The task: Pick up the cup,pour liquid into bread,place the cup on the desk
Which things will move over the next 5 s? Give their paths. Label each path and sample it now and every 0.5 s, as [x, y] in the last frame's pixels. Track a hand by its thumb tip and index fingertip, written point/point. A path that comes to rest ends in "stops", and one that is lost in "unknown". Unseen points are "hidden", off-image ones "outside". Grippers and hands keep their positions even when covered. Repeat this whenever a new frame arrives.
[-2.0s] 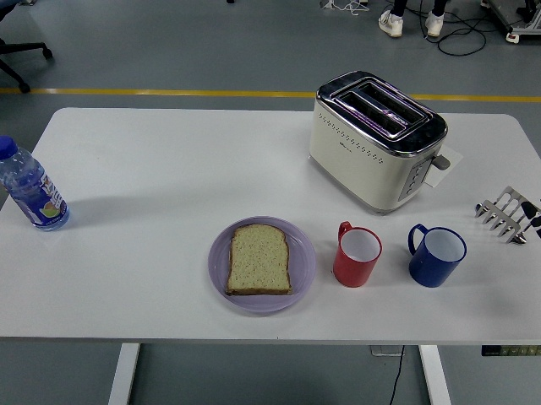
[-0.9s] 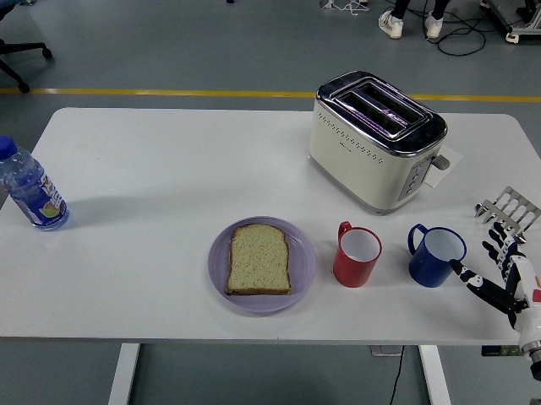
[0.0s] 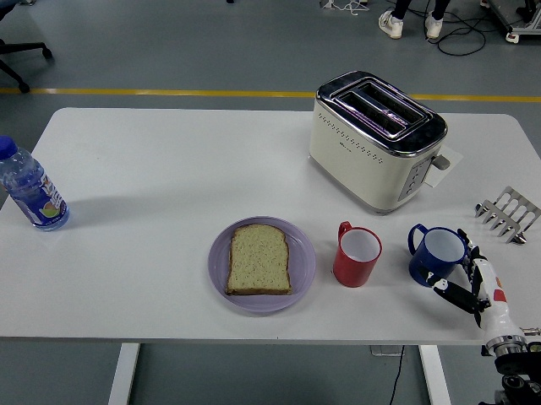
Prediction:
blue mug: [437, 256] [437, 256] [437, 256] [437, 256] [437, 256] [441, 253] [450, 247] [463, 216] [453, 191] [415, 176] [363, 165]
five-fingered robot hand: [420, 269]/[459, 230] [413, 262]/[455, 224] [411, 253]/[453, 219] [409, 256]/[449, 220] [409, 256]/[446, 222] [416, 258]/[449, 230] [424, 251]/[459, 225] [436, 222]/[475, 195] [424, 201]/[466, 166] [387, 191]/[426, 147] [339, 187]/[372, 136]

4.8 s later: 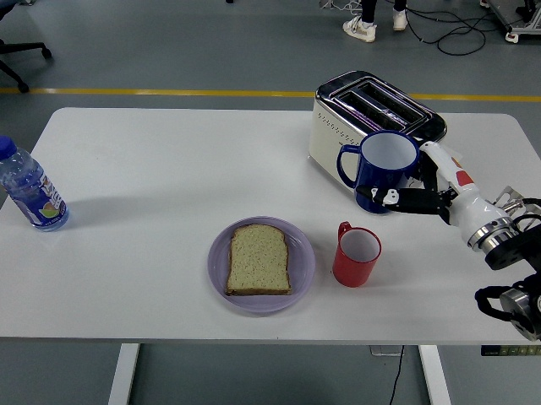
blue mug: [385, 170] [331, 156] [298, 154] [294, 157] [300, 158] [300, 164] [299, 163] [315, 138] [374, 124] [453, 147] [483, 185]
five-fingered robot hand: [358, 189]/[394, 140] [310, 183]/[340, 129] [284, 184]/[298, 126] [291, 183]/[281, 132] [305, 179]/[277, 140] [310, 180]/[275, 150] [308, 181]/[275, 148] [309, 163]/[303, 113] [350, 146]/[384, 92] [424, 159]/[468, 121] [452, 190]/[499, 165]

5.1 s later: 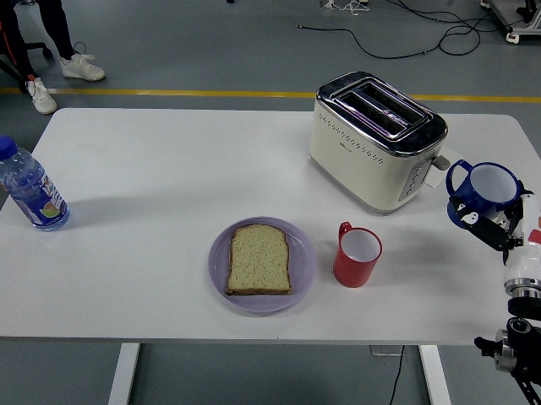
blue mug: [482, 195] [467, 227] [451, 240] [444, 249] [441, 255] stops
five-fingered robot hand: [451, 199]/[498, 175] [440, 233]/[480, 208] [424, 246]/[463, 219] [419, 255]/[456, 229] [415, 260]/[451, 230] [418, 254]/[456, 221] [420, 246]/[465, 209] [440, 209]/[497, 168] [494, 164]/[532, 132] [529, 176]/[510, 141] [527, 192]/[508, 161]

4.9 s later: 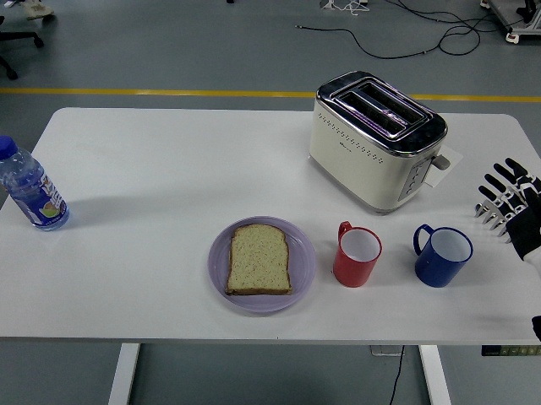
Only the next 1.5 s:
five-fingered robot hand: [527, 190]/[508, 159] [527, 198]/[509, 170] [523, 197]/[503, 170] [522, 198]/[501, 170]

